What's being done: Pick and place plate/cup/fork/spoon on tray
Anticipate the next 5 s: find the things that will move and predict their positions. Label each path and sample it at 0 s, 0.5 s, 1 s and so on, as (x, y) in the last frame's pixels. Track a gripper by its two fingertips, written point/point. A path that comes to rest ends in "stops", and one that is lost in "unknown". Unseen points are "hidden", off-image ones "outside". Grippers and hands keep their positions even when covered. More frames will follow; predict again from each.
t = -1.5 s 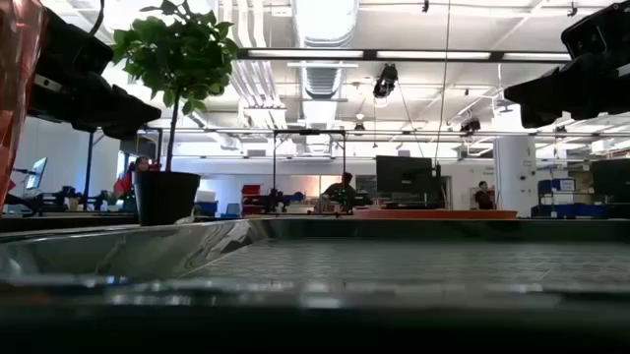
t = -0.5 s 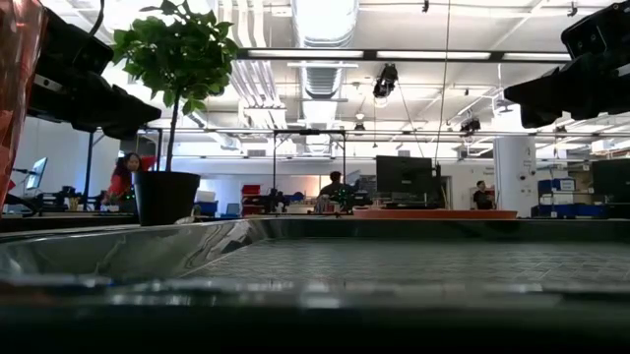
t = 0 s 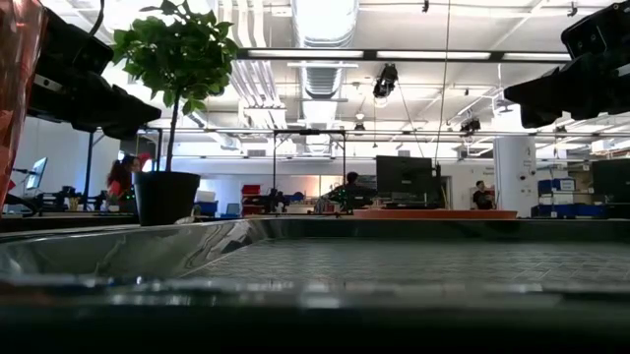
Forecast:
robot's left gripper: (155, 117)/(155, 117) (155, 117)/(155, 117) (155, 117)/(155, 117) (155, 117)/(155, 117) (155, 117)/(155, 117) (156, 115)/(156, 115) (156, 28)/(156, 28) outside outside outside outside
robot's right gripper: (508, 104)/(508, 104) (508, 103)/(508, 103) (492, 103)/(492, 103) (489, 62)/(489, 62) (492, 46)/(492, 46) (495, 15)/(495, 16) (478, 13)/(478, 13) outside (509, 49)/(517, 53) (481, 120)/(491, 124) (477, 184)/(486, 186)

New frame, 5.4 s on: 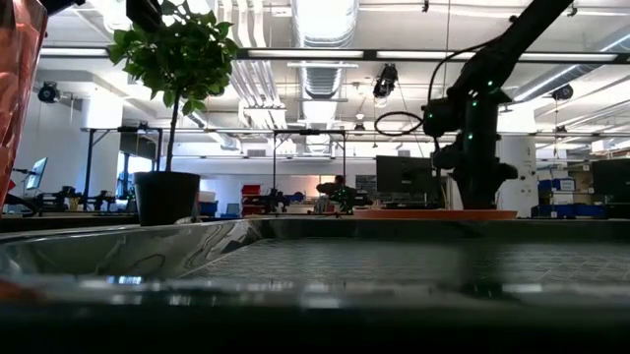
orange plate: (435, 215) (434, 213) (406, 163) (460, 48) (546, 129) (592, 218) (594, 224) stops
robot's right gripper: (466, 200)/(475, 201) (467, 222)/(468, 222) (446, 130)/(446, 130) (496, 12)/(496, 12) outside outside outside outside (447, 44)/(457, 57) (368, 26)/(376, 39) (380, 34)/(387, 46)

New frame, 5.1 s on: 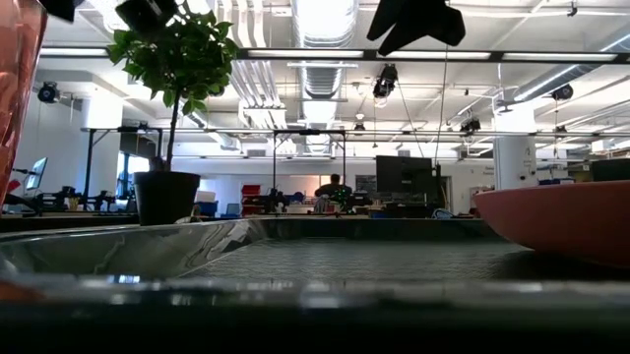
translucent red cup: (8, 98) (8, 98) (8, 98) (10, 100) (12, 101) (14, 102) (133, 110) (253, 117) (324, 118) (316, 139) (320, 146)
robot's left gripper: outside (87, 45)/(75, 23) outside (8, 29)/outside (33, 75)/(9, 56) (24, 110)/(23, 110) (205, 72)/(205, 72) (277, 110)/(277, 110) (328, 114)/(328, 114) (321, 137)/(321, 137) (343, 108)/(340, 103)
robot's right gripper: (381, 32)/(388, 44) outside outside outside outside outside outside outside stops

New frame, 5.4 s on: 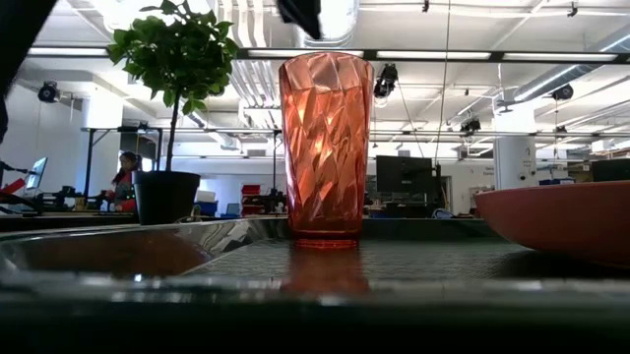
orange plate: (589, 223) (589, 223) (589, 223) (589, 223) (589, 223) (589, 223) (589, 223) (589, 223) (588, 223) (582, 222) (565, 222)
robot's left gripper: (316, 35)/(315, 27) (207, 37)/(210, 32) (207, 124)/(219, 116) (154, 163)/(169, 158) (158, 173)/(173, 168) (125, 162)/(137, 160) (131, 94)/(140, 91) (139, 88)/(148, 85) stops
robot's right gripper: outside outside outside outside outside (599, 59)/(598, 62) outside outside outside outside outside

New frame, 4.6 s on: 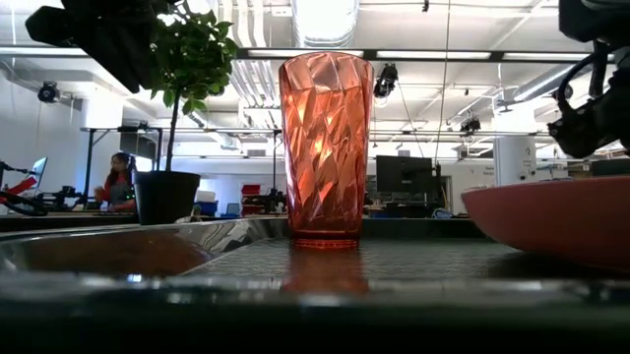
orange plate: (581, 221) (561, 223) (553, 223) (553, 223) (553, 223) (561, 224) stops
shiny metal tray: (345, 273) (345, 273) (345, 273) (345, 273) (345, 273) (358, 273) stops
robot's left gripper: (140, 90)/(149, 87) (140, 90)/(148, 87) (140, 89)/(148, 86) (141, 89)/(149, 86) (141, 89)/(149, 86) (142, 89)/(149, 86) (141, 89)/(149, 86) (136, 99)/(142, 97) (121, 178)/(132, 172) (157, 231)/(170, 226) (156, 253)/(170, 249)
robot's right gripper: outside outside outside outside outside (585, 205)/(585, 205) (513, 179)/(513, 179) (428, 73)/(431, 75) (428, 23)/(430, 29) (439, 34)/(440, 38) (439, 34)/(440, 37)

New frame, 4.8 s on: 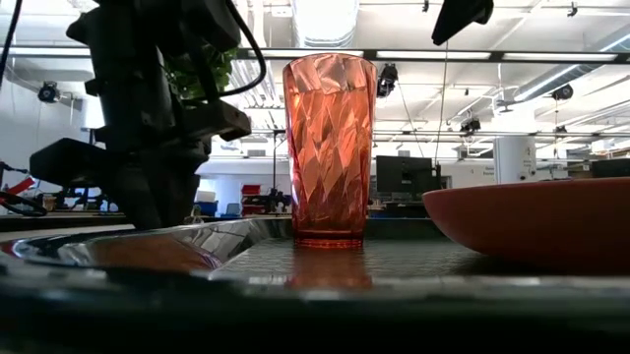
metal spoon: (167, 225) hidden (150, 195) (154, 157) (252, 129) (348, 156) (340, 221) (336, 255) (353, 251) stops
robot's left gripper: (164, 241)/(178, 237) (163, 281)/(164, 281) (164, 217)/(164, 217) (178, 158)/(178, 158) (265, 139)/(266, 139) (348, 190)/(348, 190) (350, 248)/(350, 248) (351, 237)/(351, 236) (364, 113)/(364, 113) outside outside
robot's right gripper: (439, 34)/(440, 37) (440, 34)/(441, 37) (441, 35)/(441, 38) (439, 34)/(440, 37) (433, 29)/(433, 31) (448, 7)/(448, 10) outside outside outside (447, 19)/(443, 30) (381, 72)/(382, 85)

